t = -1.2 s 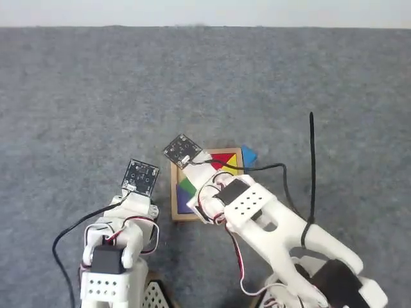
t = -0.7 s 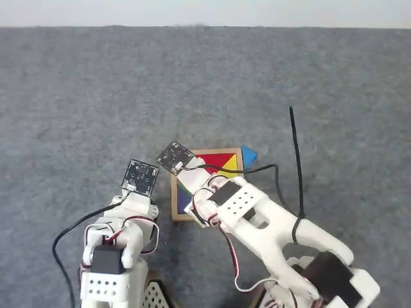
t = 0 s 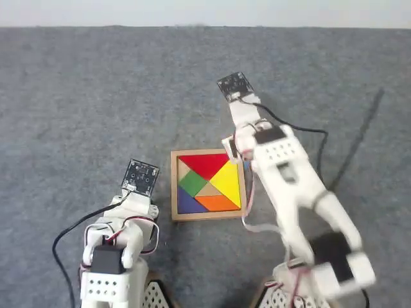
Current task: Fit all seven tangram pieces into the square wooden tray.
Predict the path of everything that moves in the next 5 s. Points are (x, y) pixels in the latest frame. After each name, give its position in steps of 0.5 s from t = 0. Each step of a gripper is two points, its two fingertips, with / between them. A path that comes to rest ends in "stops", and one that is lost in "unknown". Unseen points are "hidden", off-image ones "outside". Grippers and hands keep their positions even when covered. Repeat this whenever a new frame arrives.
right gripper: (240, 142)/(247, 139) (247, 151)/(259, 147) (245, 156)/(258, 150) (245, 160)/(258, 153) (246, 160)/(257, 155) (253, 160)/(263, 155) (258, 160)/(268, 156) (259, 155)/(268, 150) (256, 161)/(264, 154) (261, 158)/(269, 152) (263, 156)/(272, 150)

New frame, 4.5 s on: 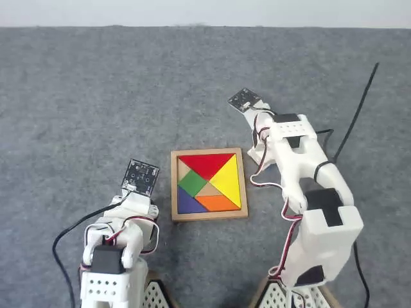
right gripper: (261, 158)/(269, 152) (263, 156)/(271, 150) (242, 158)/(251, 153) (206, 164)/(216, 160) (184, 168)/(194, 164) (183, 169)/(193, 165) (181, 170)/(192, 166) (181, 170)/(192, 166) (205, 166)/(216, 162) (246, 165)/(256, 163) (265, 180)/(274, 179)

